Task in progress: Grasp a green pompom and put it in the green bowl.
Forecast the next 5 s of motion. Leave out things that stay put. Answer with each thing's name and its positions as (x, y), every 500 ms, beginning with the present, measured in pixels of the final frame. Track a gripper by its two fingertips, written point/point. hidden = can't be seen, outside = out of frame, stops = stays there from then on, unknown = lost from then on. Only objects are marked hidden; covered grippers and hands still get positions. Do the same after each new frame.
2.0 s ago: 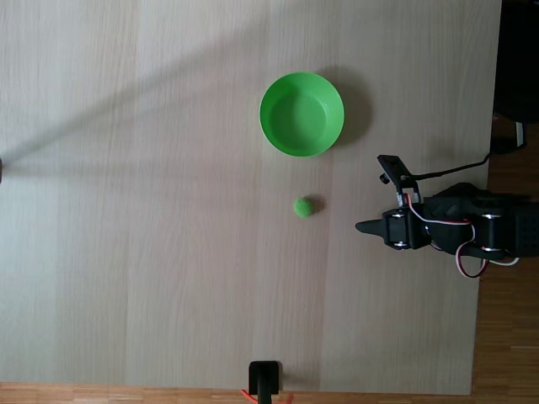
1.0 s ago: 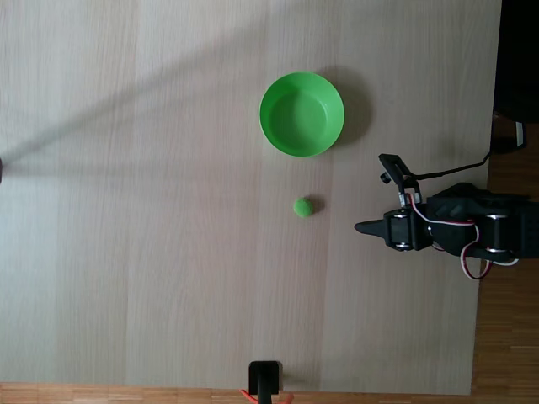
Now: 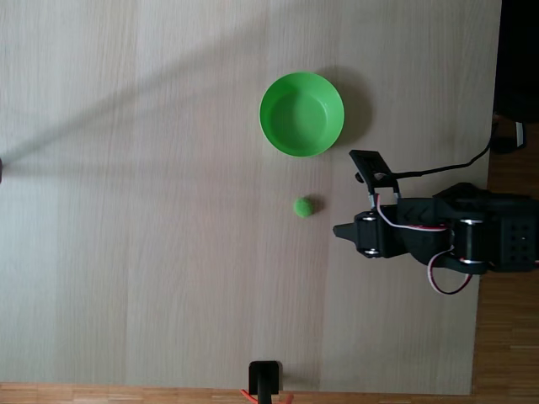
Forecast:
green pompom: (303, 207) (303, 207) (303, 207) (303, 207) hidden hidden (303, 207) hidden hidden (318, 194) (327, 163)
gripper: (336, 227)/(336, 227) (315, 205)/(315, 205) (313, 200)/(290, 198) (309, 200)/(282, 197) (311, 207)/(284, 206) (313, 207)/(286, 206) (317, 204)/(291, 201) (317, 204)/(298, 203) (317, 204)/(315, 204) (312, 187)/(310, 187) (325, 150)/(323, 149)

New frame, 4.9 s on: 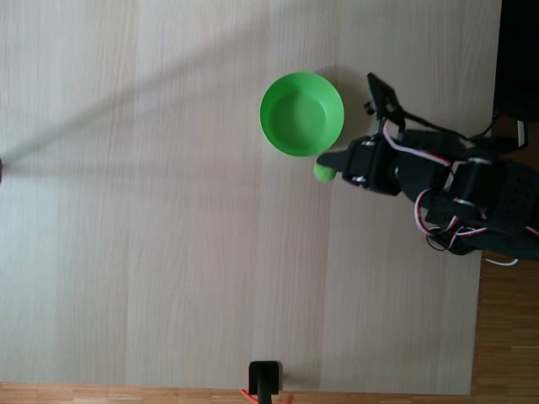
green pompom: (325, 171) (333, 131) (320, 136) (303, 137) (289, 139) stops
gripper: (322, 159)/(320, 158) (333, 120)/(331, 118) (318, 127)/(316, 126) (317, 127)/(288, 113) (322, 153)/(307, 149) (340, 196)/(340, 196) (356, 224)/(356, 224) (357, 223)/(357, 223) (358, 229)/(358, 229) stops

